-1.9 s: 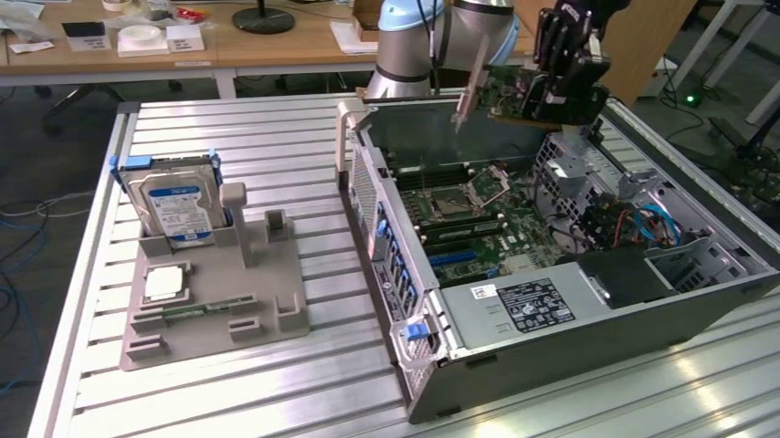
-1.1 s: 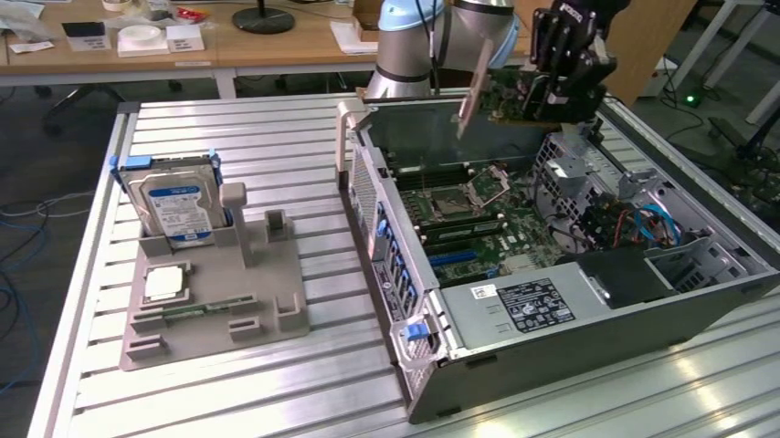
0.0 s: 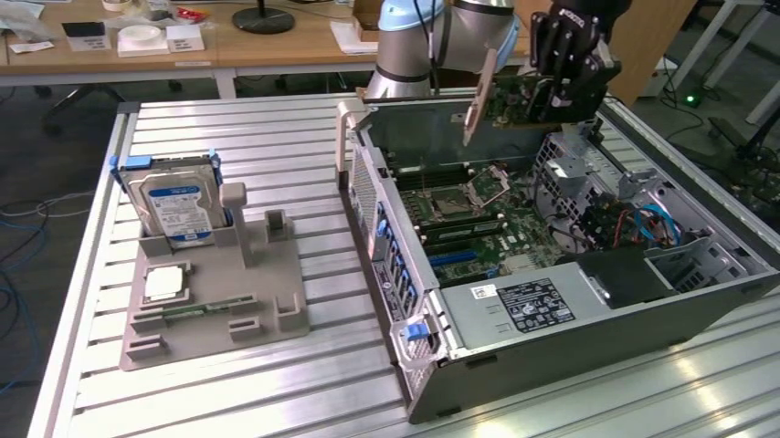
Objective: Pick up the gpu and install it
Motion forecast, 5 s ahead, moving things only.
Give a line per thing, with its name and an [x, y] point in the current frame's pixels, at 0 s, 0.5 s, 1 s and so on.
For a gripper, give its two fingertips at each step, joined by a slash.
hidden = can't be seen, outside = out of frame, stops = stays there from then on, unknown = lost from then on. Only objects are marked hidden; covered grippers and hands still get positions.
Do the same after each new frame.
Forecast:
graphics card with metal bracket: [534, 99] [534, 101] [533, 104] [531, 108] [529, 112] [527, 118] [525, 124] [522, 130] [515, 138] [507, 145] [501, 152]
gripper: [539, 110]/[546, 119] [538, 113]/[545, 122] [535, 114]/[543, 122] [534, 115]/[542, 124] [531, 121]/[539, 130] [529, 127]/[536, 136] [527, 134]/[534, 143] [525, 140]/[532, 149] [513, 147]/[520, 156] [505, 153]/[511, 163] [502, 159]/[508, 168]

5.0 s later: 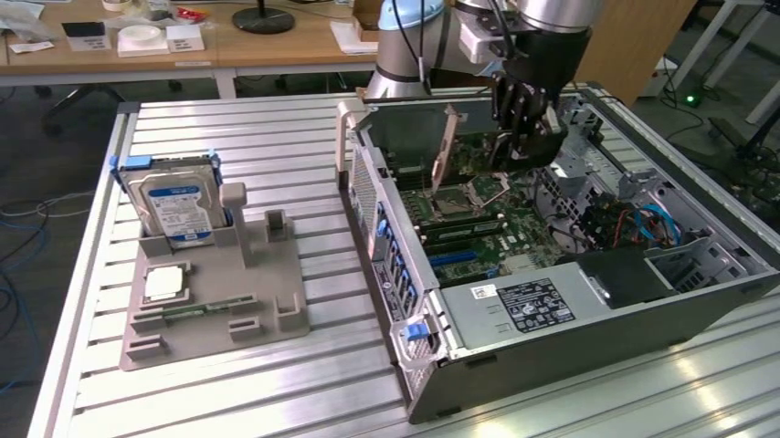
graphics card with metal bracket: [501, 152] [498, 157] [495, 162] [492, 165] [490, 171] [487, 176] [485, 182] [483, 187] [481, 192] [479, 197] [476, 202]
gripper: [502, 159]/[508, 168] [499, 164]/[505, 174] [498, 169]/[503, 178] [492, 172]/[498, 182] [488, 176]/[493, 185] [485, 180]/[491, 190] [486, 186]/[491, 195] [487, 192]/[492, 202] [482, 197]/[487, 207] [484, 203]/[489, 213] [482, 207]/[487, 217]

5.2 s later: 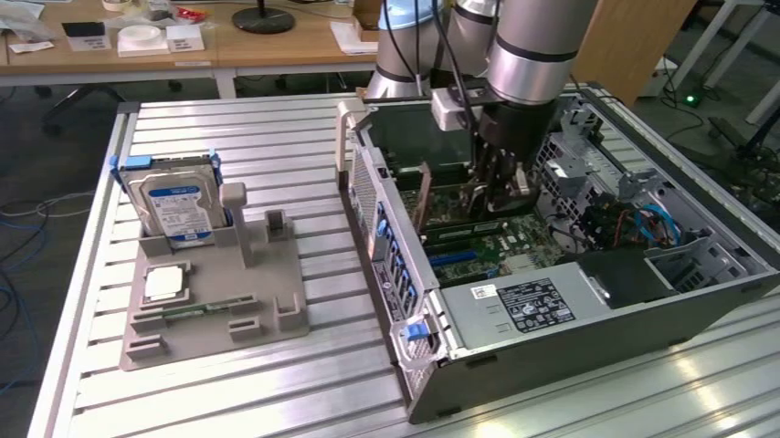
graphics card with metal bracket: [475, 203] [475, 206] [473, 209] [471, 212] [469, 215] [466, 218] [465, 221] [463, 224] [460, 227] [458, 230] [456, 233]
gripper: [481, 208]/[486, 218] [479, 212]/[484, 222] [478, 214]/[483, 224] [473, 217]/[478, 227] [471, 222]/[477, 232] [470, 225]/[475, 236] [469, 228]/[474, 238] [469, 230]/[474, 240] [467, 233]/[471, 243] [464, 236]/[469, 246] [463, 239]/[468, 249]

